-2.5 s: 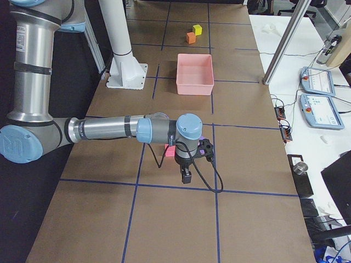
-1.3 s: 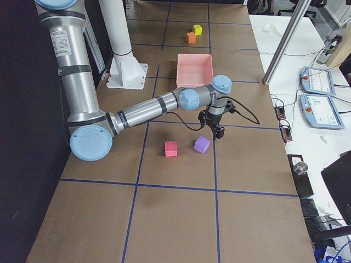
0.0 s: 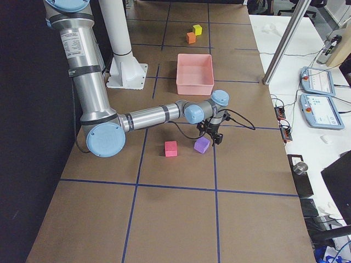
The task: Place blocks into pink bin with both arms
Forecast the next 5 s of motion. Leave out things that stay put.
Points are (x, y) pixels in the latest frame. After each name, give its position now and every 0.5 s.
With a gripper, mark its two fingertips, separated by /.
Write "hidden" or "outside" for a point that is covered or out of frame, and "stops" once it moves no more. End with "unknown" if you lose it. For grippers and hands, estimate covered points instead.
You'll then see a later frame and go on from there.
purple block: (202, 145) (201, 144) (200, 143) (199, 142) (203, 110) (206, 86) (204, 85) stops
robot's left gripper: outside outside outside outside outside outside outside/(203, 2) (203, 7)/(200, 11) (197, 14)/(198, 19) (194, 20)/(197, 24) (194, 23)/(197, 27)
robot's right gripper: (201, 135)/(213, 145) (198, 137)/(210, 147) (194, 139)/(205, 148) (196, 139)/(203, 145) (204, 108)/(210, 114) (202, 73)/(203, 80) (195, 58)/(194, 64) (196, 56)/(195, 65) (203, 62)/(204, 72) (205, 65)/(207, 75) (205, 66)/(207, 76)

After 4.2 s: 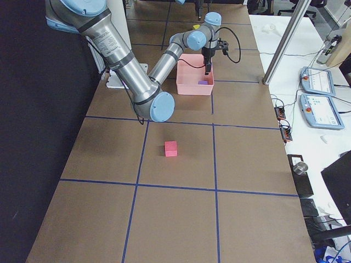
yellow block: (197, 30) (197, 30) (197, 30) (200, 28) (205, 26) (209, 24) (206, 38) (197, 61) (194, 72) (195, 75) (196, 78)
robot's left gripper: (196, 16)/(198, 20) (194, 21)/(197, 26) (194, 24)/(197, 29) (193, 26)/(196, 32) (195, 27)/(196, 31) (204, 24)/(205, 26) (209, 30)/(210, 32) (198, 49)/(200, 52) (191, 55)/(192, 60) stops
robot's right gripper: (205, 64)/(206, 74) (205, 65)/(207, 76) (205, 66)/(207, 76) (204, 67)/(206, 78) (203, 69)/(205, 79) (204, 81)/(208, 92) (197, 107)/(203, 119) (178, 130)/(185, 144) (174, 136)/(177, 151) (175, 135)/(176, 149) (172, 138)/(174, 152)

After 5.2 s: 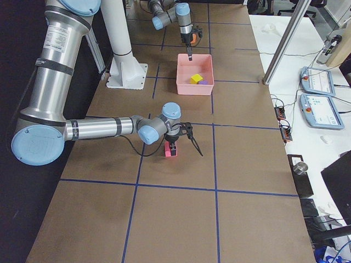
red-pink block: (171, 148) (171, 146) (178, 129) (189, 103) (188, 95) (185, 89) (183, 82) stops
robot's left gripper: (190, 55)/(191, 61) (190, 55)/(191, 60) (187, 48)/(186, 54) (190, 36)/(185, 42) (190, 28)/(185, 33) (187, 26)/(184, 32) (185, 28)/(188, 34) (186, 30)/(189, 37) (188, 33)/(190, 39) stops
robot's right gripper: (171, 140)/(173, 154) (170, 142)/(172, 154) (175, 130)/(177, 139) (189, 99)/(190, 106) (189, 68)/(188, 74) (184, 60)/(182, 69) (183, 58)/(182, 68) (183, 60)/(182, 69) stops

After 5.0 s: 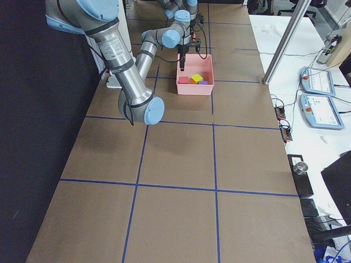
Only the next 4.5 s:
orange block: (191, 38) hidden hidden hidden hidden (188, 67) stops
robot's left gripper: (189, 34)/(190, 39) (194, 32)/(195, 36) (200, 32)/(201, 36) (200, 37)/(202, 41) (193, 50)/(194, 55) (193, 43)/(193, 50) (206, 21)/(203, 27) outside/(200, 3) outside/(190, 0) outside/(190, 1)
robot's right gripper: (184, 61)/(183, 71) (189, 63)/(190, 73) (193, 68)/(194, 79) (199, 85)/(203, 96) (197, 107)/(204, 120) (183, 135)/(191, 150) (173, 158)/(178, 177) (171, 163)/(174, 182) stops

